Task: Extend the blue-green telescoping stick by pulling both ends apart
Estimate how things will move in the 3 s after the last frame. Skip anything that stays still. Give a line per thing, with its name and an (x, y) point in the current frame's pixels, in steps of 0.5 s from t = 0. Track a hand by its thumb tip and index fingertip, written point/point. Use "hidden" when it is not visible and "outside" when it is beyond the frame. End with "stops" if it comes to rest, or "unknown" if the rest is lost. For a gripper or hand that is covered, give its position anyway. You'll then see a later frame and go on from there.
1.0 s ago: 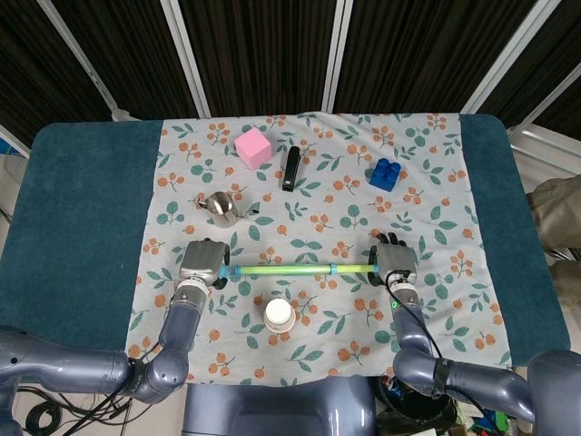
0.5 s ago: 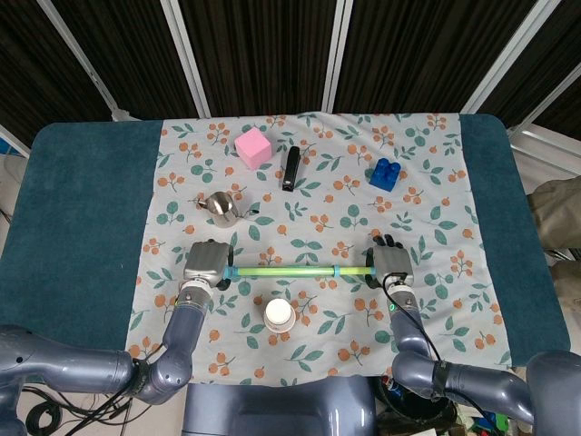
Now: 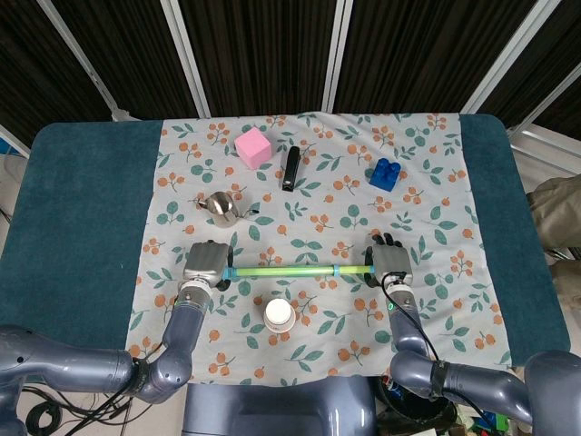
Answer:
blue-green telescoping stick: (300, 271) (300, 271) (299, 270) (297, 264) (297, 261) stops
left robot hand: (230, 278)/(231, 262) (227, 281)/(228, 264) (215, 285)/(216, 268) (189, 282)/(190, 264) (177, 278)/(178, 261) (174, 277)/(176, 259) (175, 282)/(179, 234)
right robot hand: (369, 248)/(374, 236) (371, 246)/(377, 234) (380, 242)/(386, 230) (403, 234)/(409, 222) (417, 230)/(424, 218) (422, 231)/(430, 218) (420, 257)/(426, 214)

